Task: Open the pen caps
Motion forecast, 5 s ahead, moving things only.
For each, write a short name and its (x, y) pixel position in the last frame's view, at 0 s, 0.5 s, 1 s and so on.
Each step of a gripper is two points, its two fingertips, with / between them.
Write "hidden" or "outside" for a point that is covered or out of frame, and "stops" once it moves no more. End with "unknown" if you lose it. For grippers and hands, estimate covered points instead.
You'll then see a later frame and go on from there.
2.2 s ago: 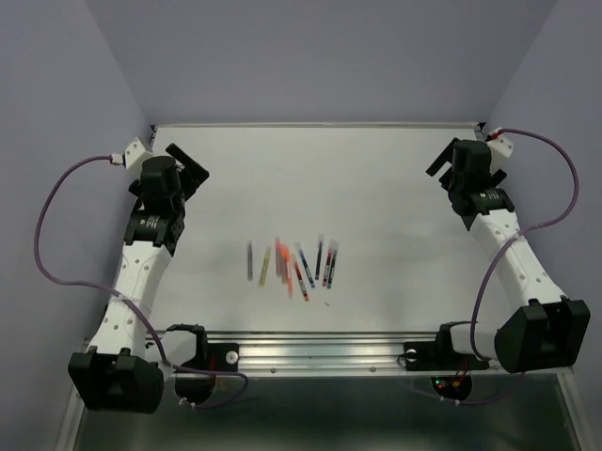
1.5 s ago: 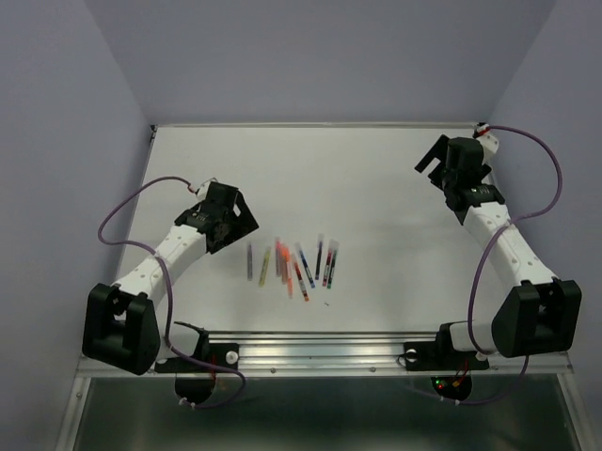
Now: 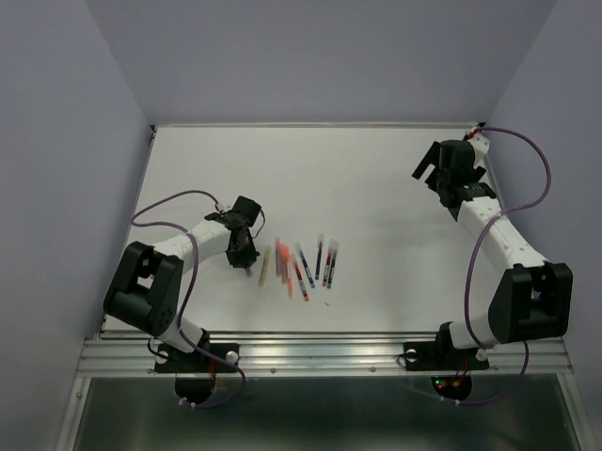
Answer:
purple highlighter pen: (247, 259) (249, 228) (318, 201) (329, 200) (334, 201) (336, 199) (336, 199) (330, 206) (320, 238) (283, 206) (248, 202)
translucent purple pen cap: hidden hidden (327, 180) (333, 182) (338, 182) (339, 181) (339, 181) (335, 180) hidden (395, 174) (404, 206)
robot's left gripper: (246, 265)/(249, 264) (246, 238)/(249, 238) (316, 203)/(318, 204) (332, 208)/(333, 209) (333, 208)/(335, 209) (336, 206)/(338, 207) (336, 206)/(338, 207) (329, 218)/(331, 218) (320, 247)/(322, 247) (260, 197)/(263, 197) (247, 208)/(250, 208)
robot's right gripper: (424, 170)/(453, 186) (403, 171)/(431, 181) (357, 173)/(366, 166) (340, 179)/(345, 172) (334, 180)/(339, 176) (332, 182)/(336, 179) (334, 177)/(335, 177) (334, 163)/(335, 163) (381, 121)/(383, 122) (401, 188)/(404, 189) (404, 206)/(408, 207)

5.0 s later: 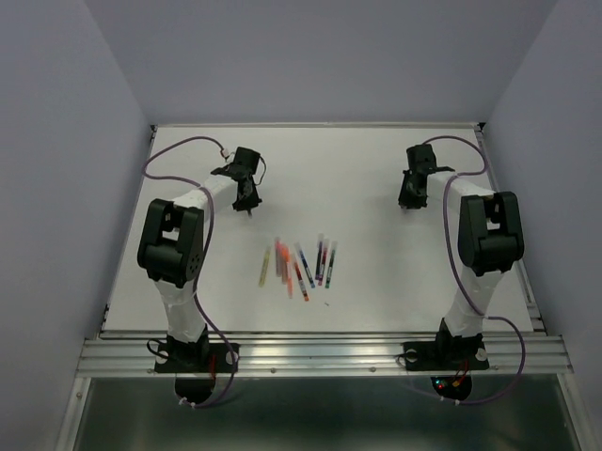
yellow highlighter pen: (264, 267) (264, 267) (264, 267) (264, 267) (264, 267) (264, 267) (264, 267) (264, 267) (263, 266) (269, 248) (308, 204)
translucent yellow pen cap: (267, 252) (267, 252) (267, 252) (267, 252) hidden hidden hidden hidden hidden hidden (310, 185)
robot's left gripper: (248, 208)/(250, 207) (244, 212)/(247, 212) (240, 215)/(251, 212) (231, 214)/(258, 207) (237, 241)/(265, 233) (243, 267)/(271, 261) (247, 269)/(271, 265) (253, 267)/(271, 267) (264, 266)/(266, 266) (263, 246)/(266, 246) (312, 205)/(315, 206)
robot's right gripper: (404, 205)/(408, 206) (403, 206)/(409, 208) (402, 206)/(411, 208) (399, 187)/(428, 195) (399, 180)/(429, 189) (398, 183)/(427, 191) (398, 183)/(427, 191) (400, 183)/(429, 191) (401, 184)/(430, 192) (379, 185)/(405, 189) (337, 195)/(345, 182)

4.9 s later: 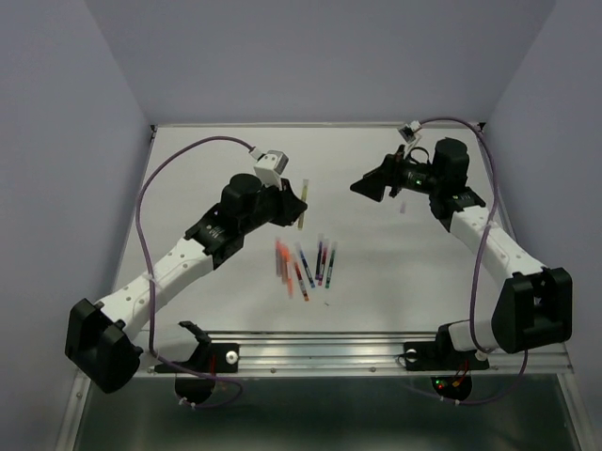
yellow highlighter pen: (303, 205) (321, 202) (324, 205) (326, 204) (327, 203) (321, 205) (308, 248) (262, 224) (235, 222) stops
translucent yellow pen cap: (305, 186) (325, 183) (328, 185) (329, 185) (330, 185) (323, 187) hidden hidden (414, 200) (415, 208) (415, 212)
robot's left gripper: (303, 204)/(305, 204) (322, 201)/(324, 202) (325, 203)/(327, 204) (326, 203)/(328, 204) (328, 201)/(330, 202) (321, 206)/(323, 207) (310, 261)/(312, 261) (257, 222)/(259, 221) (232, 224)/(235, 222) (230, 216)/(232, 215) (229, 217)/(232, 216)
robot's right gripper: (350, 187)/(361, 178) (324, 189)/(333, 179) (321, 183)/(325, 178) (319, 186)/(322, 183) (321, 184)/(322, 184) (316, 182)/(317, 182) (355, 117)/(357, 117) (393, 170)/(396, 171) (417, 199)/(420, 200) (417, 207)/(420, 208) (413, 210)/(420, 212)

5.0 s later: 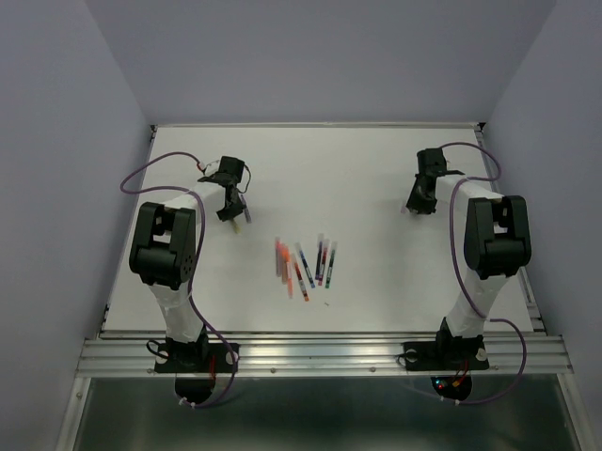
pink highlighter pen: (278, 257) (278, 257) (278, 257) (278, 257) (278, 257) (278, 257) (278, 257) (276, 257) (269, 257) (268, 255) (291, 198)
translucent pink pen cap: (277, 242) (277, 242) (277, 242) (277, 242) hidden hidden hidden hidden hidden hidden (293, 176)
robot's left gripper: (229, 217)/(232, 216) (227, 218)/(236, 214) (223, 214)/(237, 207) (233, 203)/(263, 192) (255, 254)/(284, 251) (254, 260)/(284, 258) (255, 260)/(282, 258) (257, 261)/(279, 260) (262, 261)/(275, 260) (269, 258)/(269, 258) (291, 203)/(291, 203)
robot's right gripper: (413, 210)/(420, 212) (412, 211)/(420, 213) (413, 199)/(430, 205) (415, 178)/(445, 190) (410, 181)/(440, 192) (410, 183)/(439, 194) (410, 183)/(439, 194) (410, 184)/(439, 194) (409, 185)/(439, 196) (409, 185)/(439, 195) (367, 182)/(385, 182)

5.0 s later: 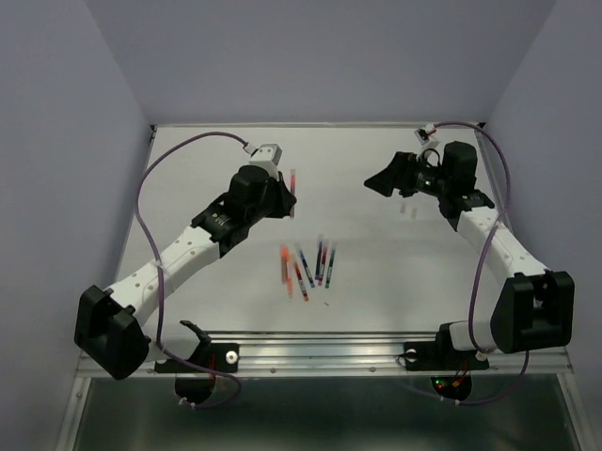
pink highlighter pen: (293, 195) (310, 194) (327, 194) (330, 194) (326, 199) (319, 203) (326, 269) (329, 252) (340, 217) (343, 207) (338, 224)
translucent pink pen cap: (293, 176) (312, 175) (331, 175) (333, 175) (329, 180) (324, 183) (338, 255) (339, 236) (347, 199) (350, 184) hidden
robot's left gripper: (294, 199)/(294, 199) (319, 193)/(319, 193) (328, 198)/(328, 198) (331, 199)/(331, 199) (327, 206)/(327, 206) (319, 210)/(319, 210) (324, 269)/(324, 269) (328, 250)/(329, 250) (338, 219)/(338, 219) (343, 207)/(343, 207) (342, 203)/(342, 203)
robot's right gripper: (364, 182)/(381, 181) (329, 186)/(337, 173) (326, 180)/(332, 174) (328, 176)/(329, 175) (327, 174)/(329, 174) (323, 176)/(325, 176) (387, 115)/(387, 115) (375, 141)/(383, 141) (353, 172)/(360, 170) (343, 180)/(345, 179) (343, 169)/(344, 169)

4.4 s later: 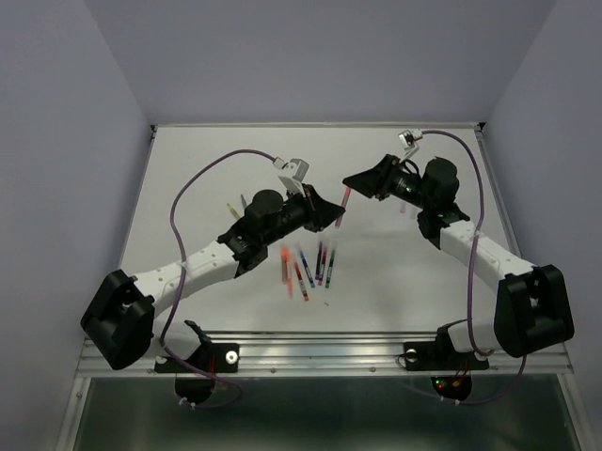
pink highlighter pen: (344, 203) (339, 221) (334, 238) (316, 245) (280, 233) (247, 225) (233, 222) (226, 222) (228, 223) hidden (229, 223)
translucent pink pen cap: (350, 184) hidden hidden hidden hidden (395, 219) stops
robot's left gripper: (342, 207)/(342, 207) (343, 205)/(343, 205) (339, 261)/(339, 261) (317, 217)/(317, 217) (261, 222)/(261, 222) (247, 228)/(248, 227) (230, 224)/(231, 223) (227, 223)/(228, 222) (226, 226)/(234, 221) (259, 244)/(287, 237) (258, 268)/(285, 266)
robot's right gripper: (343, 180)/(348, 179) (344, 175)/(345, 175) (387, 87)/(389, 88) (377, 151)/(380, 151) (386, 205)/(389, 206) (389, 211)/(400, 214) (381, 198)/(405, 202) (378, 184)/(405, 188) stops

